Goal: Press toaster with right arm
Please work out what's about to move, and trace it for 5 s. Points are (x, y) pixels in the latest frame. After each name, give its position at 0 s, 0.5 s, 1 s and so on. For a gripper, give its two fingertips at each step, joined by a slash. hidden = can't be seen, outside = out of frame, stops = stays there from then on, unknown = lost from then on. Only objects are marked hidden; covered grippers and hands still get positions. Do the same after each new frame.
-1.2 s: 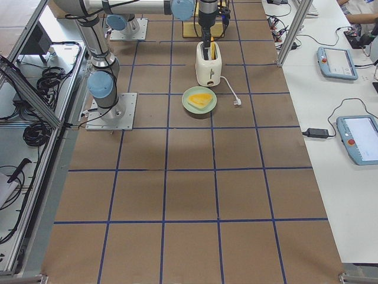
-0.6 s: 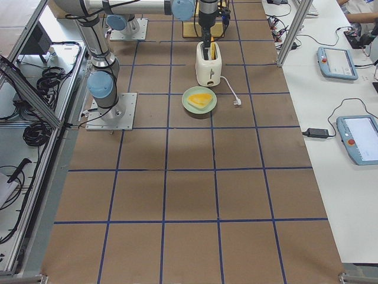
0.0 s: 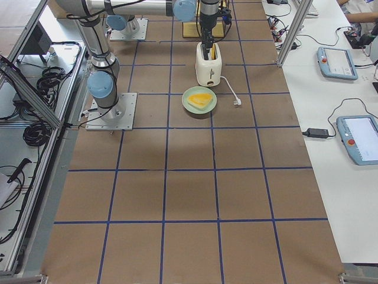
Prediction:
black robot gripper: (208, 49)/(208, 48) (208, 50)/(210, 50) (211, 60)/(213, 60) (211, 67)/(213, 67) (210, 73)/(212, 73) (210, 76)/(212, 76) (211, 78)/(212, 78) (211, 79)/(213, 79) (211, 78)/(213, 78) (212, 75)/(214, 75) (212, 69)/(214, 69)

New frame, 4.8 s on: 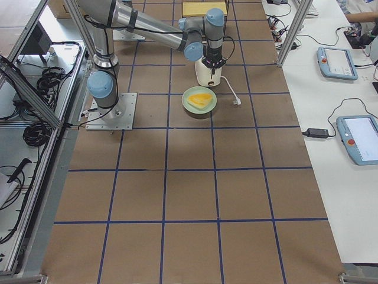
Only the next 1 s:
black robot gripper: (213, 74)/(214, 74) (211, 59)/(213, 59) (207, 50)/(209, 49)

